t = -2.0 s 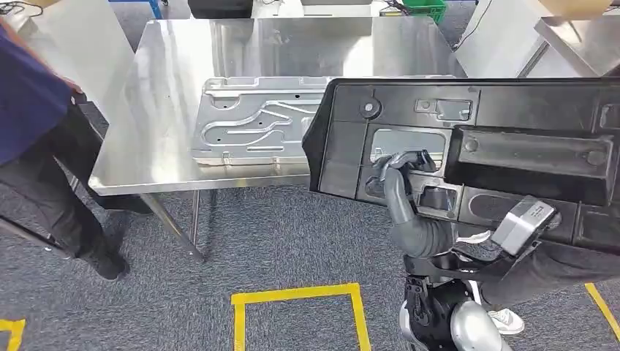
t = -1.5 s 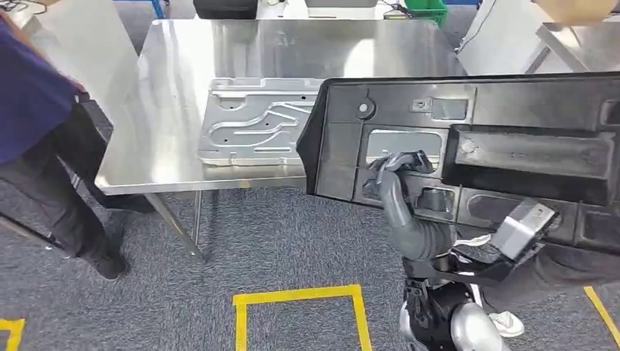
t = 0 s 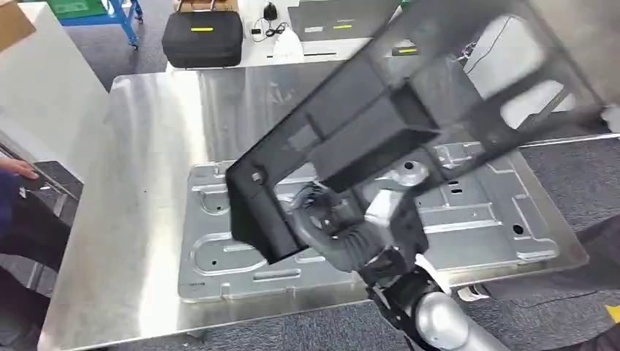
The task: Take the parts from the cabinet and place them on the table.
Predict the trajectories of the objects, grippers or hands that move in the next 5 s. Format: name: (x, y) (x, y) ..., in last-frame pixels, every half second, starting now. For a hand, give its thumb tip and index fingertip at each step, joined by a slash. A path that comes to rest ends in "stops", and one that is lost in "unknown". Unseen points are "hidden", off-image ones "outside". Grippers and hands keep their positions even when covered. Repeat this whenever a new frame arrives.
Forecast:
black plastic panel: (399, 120) (329, 142) (304, 150) (358, 123) (400, 87) (382, 85) (316, 129) (314, 126) (303, 122) (303, 108) (304, 91)
grey robot hand: (315, 189)/(293, 202) (283, 220)/(268, 220) (277, 224)/(269, 221) (328, 178)/(329, 177) (371, 129)/(386, 118) (365, 100)/(387, 88) (362, 89)/(377, 86) (370, 92)/(384, 97) (392, 114)/(404, 93) (411, 132)/(422, 104) (429, 150)/(439, 118)
right hand of person in blue shirt: (25, 175)/(38, 176) (42, 178)/(55, 181) (54, 179)/(67, 183) (57, 178)/(71, 181) (57, 179)/(71, 182) (55, 181)/(69, 186) (55, 181)/(68, 186) (57, 182)/(71, 188) (58, 187)/(72, 192) (68, 172)/(81, 177) (80, 152)/(92, 158)

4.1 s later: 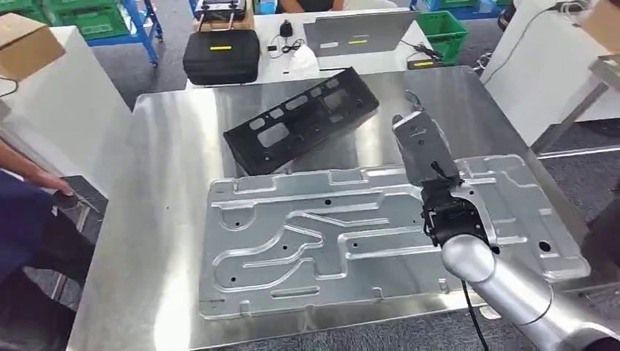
black plastic panel: (301, 121) (303, 104) (305, 88) (326, 66) (325, 54) (326, 48) (329, 43) (276, 42) (207, 50) (135, 63) (67, 88)
grey robot hand: (396, 118)/(408, 92) (414, 136)/(425, 107) (432, 154)/(442, 121) (469, 194)/(475, 167) (468, 226)/(487, 213) (443, 276)/(471, 271) (427, 332)/(455, 328) outside outside outside outside
right hand of person in blue shirt: (58, 188)/(73, 193) (70, 168)/(83, 174) (82, 148)/(94, 154) (110, 118)/(121, 123) (120, 105)/(131, 110) (127, 97)/(138, 102) (130, 90)/(141, 95) (75, 112)/(86, 117) outside outside outside
left hand of person in blue shirt: outside outside outside outside (36, 233)/(29, 246) (53, 221)/(45, 233) (66, 211)/(57, 223) (29, 235)/(21, 248) outside outside outside
left hand of person in black shirt: outside outside outside outside outside outside outside outside outside (582, 145)/(577, 152) (549, 135)/(544, 142)

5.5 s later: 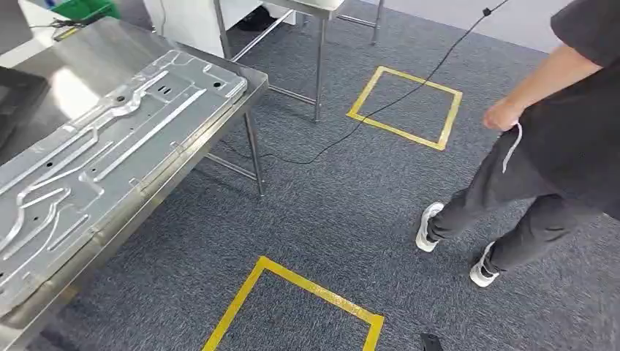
left hand of person in black shirt: (493, 118)/(488, 126) (437, 94)/(431, 101) (380, 69)/(374, 76) (325, 63)/(319, 71) (269, 63)/(265, 71) (214, 62)/(210, 72) (144, 88)/(142, 99) (74, 114)/(73, 127) outside outside outside
right hand of person in black shirt: outside outside (507, 105)/(509, 113) (463, 93)/(467, 102) (408, 79)/(414, 87) (354, 64)/(361, 72) (301, 62)/(310, 69) (249, 60)/(258, 66) outside outside outside

